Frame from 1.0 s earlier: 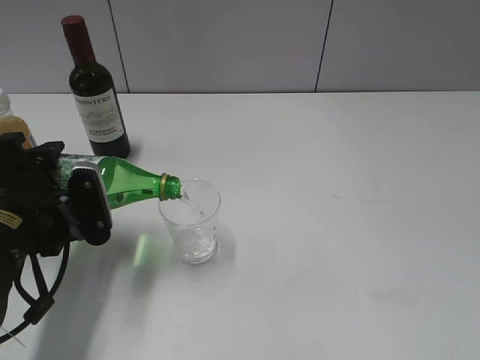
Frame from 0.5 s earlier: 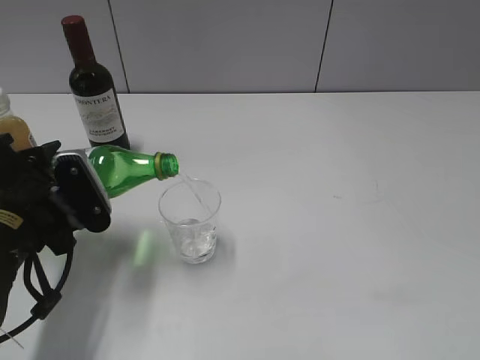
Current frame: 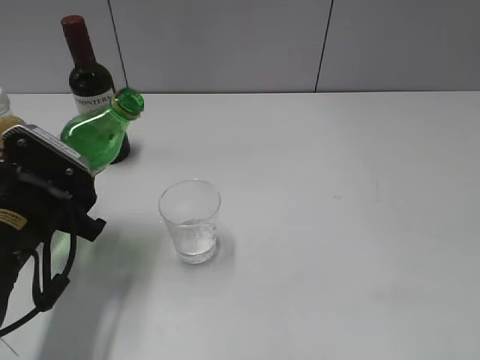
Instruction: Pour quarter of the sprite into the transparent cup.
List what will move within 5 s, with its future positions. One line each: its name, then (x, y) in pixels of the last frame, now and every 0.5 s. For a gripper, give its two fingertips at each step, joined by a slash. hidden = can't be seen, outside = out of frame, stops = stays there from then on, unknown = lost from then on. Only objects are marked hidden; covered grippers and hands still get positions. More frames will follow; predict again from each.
green Sprite bottle: (73, 165) (72, 149) (73, 128) (103, 119) (133, 111) (150, 107) (153, 119) stops
robot's left gripper: (52, 153)/(86, 175) (64, 155)/(101, 165) (80, 135)/(113, 142) (114, 80)/(144, 87) (151, 104)/(177, 113) (156, 111)/(182, 120) (158, 123)/(184, 131) (150, 108)/(186, 121) (137, 128)/(173, 143) (116, 144)/(154, 159) (59, 91)/(105, 112)

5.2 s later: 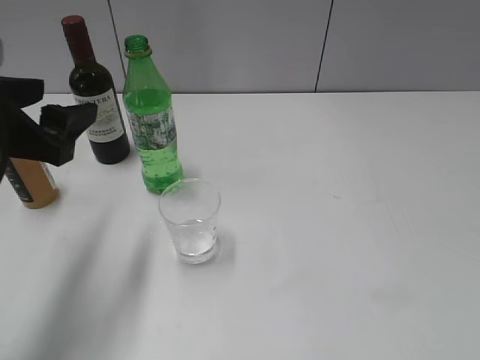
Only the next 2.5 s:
robot's left gripper: (40, 86)/(88, 108) outside/(6, 85) outside outside outside outside

